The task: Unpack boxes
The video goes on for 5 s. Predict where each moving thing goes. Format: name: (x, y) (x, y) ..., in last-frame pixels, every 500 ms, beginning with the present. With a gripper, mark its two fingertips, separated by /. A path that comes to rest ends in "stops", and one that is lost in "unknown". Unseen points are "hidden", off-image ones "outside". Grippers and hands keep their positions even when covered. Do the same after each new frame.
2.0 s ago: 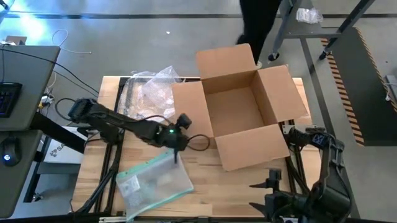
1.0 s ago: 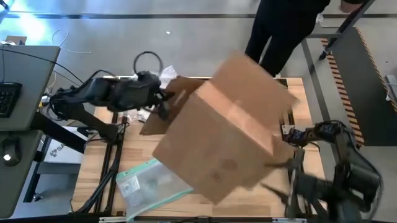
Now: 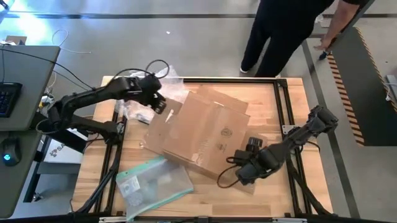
brown cardboard box: (205, 136) (207, 133) (216, 123) (221, 126) stops
slim utility knife: (146, 123) hidden hidden hidden hidden hidden hidden hidden (140, 132) (161, 137) (184, 138)
robot's left gripper: (156, 100)/(160, 103) (163, 129)/(166, 131) (181, 132)/(182, 134) (160, 137)/(161, 138) (144, 128)/(145, 131) (144, 118)/(143, 125) (144, 124)/(141, 131) (147, 116)/(145, 124) (144, 126)/(144, 130) (158, 135)/(160, 139) (194, 135)/(196, 139)
robot's right gripper: (243, 164)/(245, 154) (236, 158)/(240, 149) (255, 116)/(263, 109) (239, 134)/(244, 123) (230, 148)/(234, 137) (230, 149)/(233, 139) (230, 149)/(233, 139) (230, 149)/(233, 139) (230, 150)/(234, 140) (225, 177)/(226, 165) (201, 158)/(204, 147)

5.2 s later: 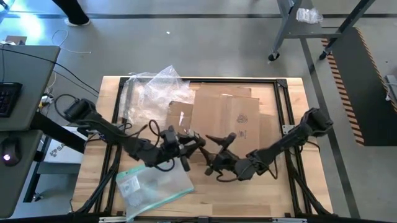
slim utility knife: (193, 138) (194, 140) (201, 169) (200, 189) (196, 191) (197, 196) (199, 194) (192, 183) (176, 177) (175, 176) (187, 160)
robot's left gripper: (199, 136)/(201, 140) (202, 138)/(204, 143) (197, 151)/(198, 165) (194, 184)/(190, 199) (201, 187)/(195, 202) (203, 192)/(198, 204) (202, 194)/(199, 201) (196, 182)/(195, 189) (174, 172)/(176, 179) (176, 173)/(177, 180) (178, 168)/(181, 178)
robot's right gripper: (199, 146)/(205, 136) (197, 141)/(200, 136) (211, 156)/(211, 152) (208, 192)/(205, 189) (206, 195)/(202, 192) (206, 195)/(203, 192) (206, 195)/(202, 192) (204, 176)/(202, 171) (197, 169)/(194, 158) (175, 179)/(175, 162) (183, 166)/(184, 159)

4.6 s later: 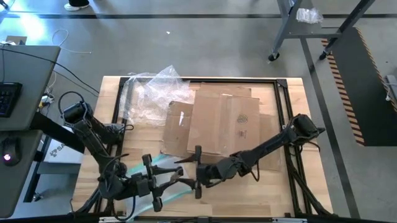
brown cardboard box: (221, 126) (221, 126) (221, 126) (221, 126) (217, 126) (212, 126) (206, 126) (210, 130) (215, 132) (204, 127) (197, 122)
clear bubble wrap: (156, 97) (156, 97) (156, 97) (156, 97) (154, 97) (152, 97) (151, 98) (152, 98) (153, 98) (146, 96) (135, 94)
slim utility knife: (176, 176) (192, 155) (231, 137) (267, 120) (263, 120) (256, 110) (244, 88) (241, 89) (236, 98) (222, 94) (203, 81)
robot's left gripper: (177, 172)/(179, 179) (176, 166)/(180, 180) (190, 152)/(191, 157) (179, 121)/(179, 121) (192, 123)/(192, 123) (184, 125)/(184, 125) (183, 135)/(183, 135) (182, 134)/(182, 134) (185, 141)/(185, 141) (195, 147)/(195, 147) (198, 144)/(198, 144)
robot's right gripper: (174, 179)/(174, 164) (196, 154)/(198, 148) (256, 133)/(259, 128) (264, 130)/(267, 126) (253, 132)/(256, 130) (248, 121)/(252, 118) (236, 95)/(240, 92) (242, 101)/(245, 96) (241, 108)/(245, 104) (225, 102)/(228, 98) (205, 85)/(207, 80)

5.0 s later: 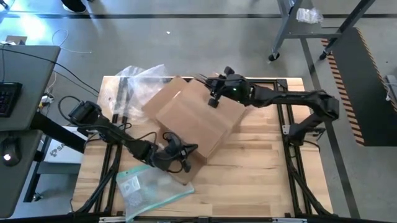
slim utility knife: (202, 80) (221, 100) (239, 120) (245, 128) (243, 129) (240, 129) (236, 129) (227, 144) (239, 133) (239, 130) (235, 146)
robot's left gripper: (198, 145)/(198, 145) (204, 150)/(204, 150) (202, 155)/(202, 155) (204, 155)/(204, 155) (206, 157)/(206, 157) (199, 148)/(199, 148) (201, 148)/(201, 148) (202, 145)/(202, 145) (205, 150)/(205, 150) (195, 148)/(195, 148) (198, 149)/(198, 149)
robot's right gripper: (205, 85)/(207, 80) (246, 133)/(248, 128) (259, 138)/(263, 134) (255, 138)/(259, 134) (249, 141)/(252, 136) (249, 140)/(252, 135) (246, 140)/(248, 135) (236, 155)/(237, 149) (256, 138)/(259, 133) (249, 140)/(252, 135) (241, 156)/(242, 150)

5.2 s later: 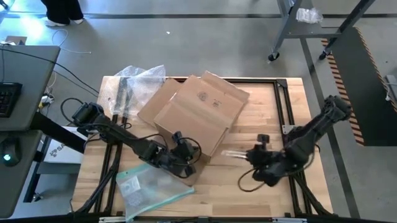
brown cardboard box: (194, 123) (194, 123) (197, 125) (190, 124) (198, 119) (210, 127) (215, 130) (212, 125) (208, 116) (204, 108) (203, 107)
clear bubble wrap: (133, 94) (133, 94) (135, 94) (134, 97) (132, 101) (135, 101) (136, 102) (135, 105) (133, 110) (131, 115) (134, 121)
slim utility knife: (234, 154) (245, 123) (241, 113) (230, 88) (232, 55) (231, 74) (238, 115) (243, 128) (245, 114) (246, 99) (242, 76)
robot's left gripper: (200, 148)/(200, 148) (176, 100)/(176, 100) (173, 110)/(173, 110) (159, 125)/(159, 125) (175, 131)/(175, 131) (179, 131)/(179, 131) (179, 99)/(179, 99) (188, 88)/(188, 88) (196, 98)/(196, 98) (174, 103)/(174, 103) (174, 119)/(174, 119)
robot's right gripper: (246, 158)/(246, 152) (244, 136)/(247, 132) (235, 125)/(239, 122) (222, 103)/(225, 100) (231, 68)/(235, 65) (241, 67)/(245, 63) (238, 129)/(240, 123) (246, 152)/(248, 148) (242, 130)/(246, 127) (240, 102)/(244, 98) (236, 84)/(240, 81)

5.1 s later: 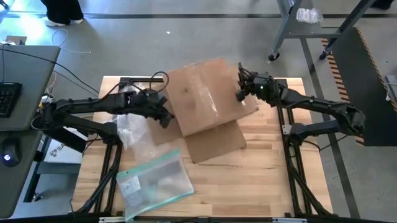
slim utility knife: (241, 72) (241, 75) (241, 79) (231, 114) (219, 150) (215, 155) (214, 157) (208, 161) (215, 149) (230, 131) (239, 126)
robot's left gripper: (174, 116)/(174, 116) (168, 119)/(168, 119) (186, 142)/(186, 142) (192, 139)/(192, 139) (213, 144)/(212, 156) (217, 147)/(217, 157) (215, 153)/(214, 159) (211, 157)/(211, 163) (210, 156)/(210, 163) (177, 122)/(181, 129) (192, 146)/(193, 150)
robot's right gripper: (237, 82)/(241, 79) (244, 93)/(248, 90) (241, 87)/(245, 84) (226, 122)/(228, 116) (212, 156)/(213, 150) (208, 159)/(209, 153) (210, 160)/(211, 151) (205, 169)/(206, 155) (209, 164)/(210, 158) (247, 142)/(250, 138) (254, 139)/(257, 135)

